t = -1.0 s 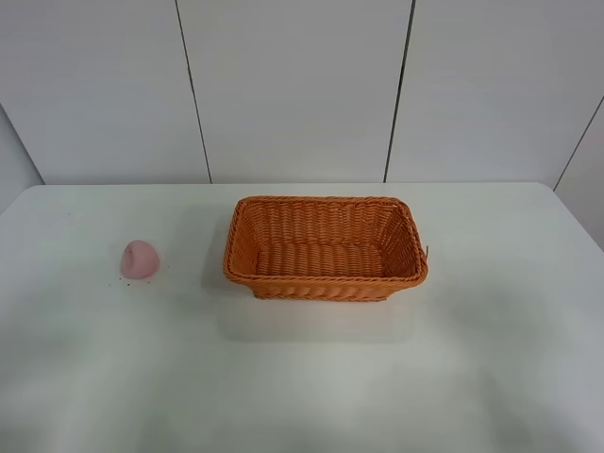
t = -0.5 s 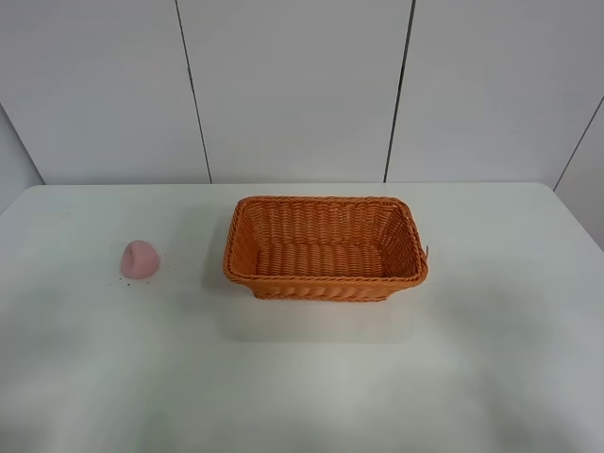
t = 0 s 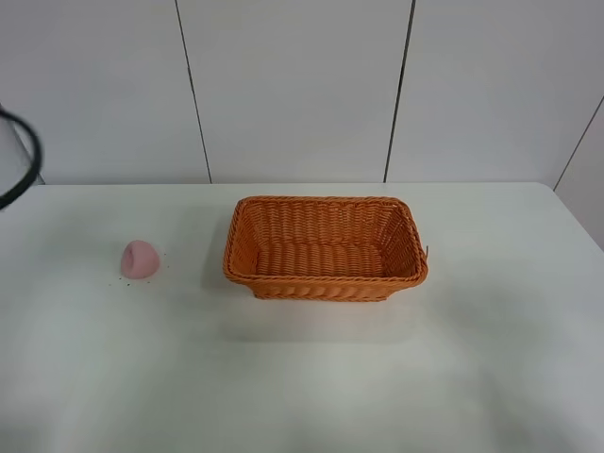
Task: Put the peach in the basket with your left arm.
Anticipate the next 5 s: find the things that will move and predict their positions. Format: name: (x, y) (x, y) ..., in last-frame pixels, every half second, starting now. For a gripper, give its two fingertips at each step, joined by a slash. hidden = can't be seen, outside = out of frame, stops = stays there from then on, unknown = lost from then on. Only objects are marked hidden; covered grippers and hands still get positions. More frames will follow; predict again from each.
pink peach: (140, 260) (140, 260) (140, 260) (136, 239) (133, 218) (222, 204) (286, 214) (311, 261) (317, 263) stops
black gripper: outside (66, 210)/(119, 213) (111, 250)/(156, 252) (115, 229)/(146, 235) (118, 209)/(136, 219) (207, 195)/(224, 205) (270, 207)/(288, 218) (294, 257)/(316, 271) (281, 219)/(322, 239) (242, 174)/(286, 190) (142, 184)/(186, 189)

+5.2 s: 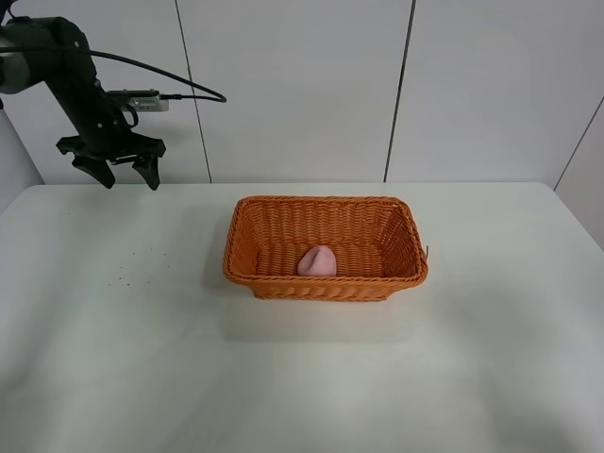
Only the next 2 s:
black gripper: (109, 188)/(154, 190) (76, 232)/(118, 233) (10, 307)/(46, 310) outside outside

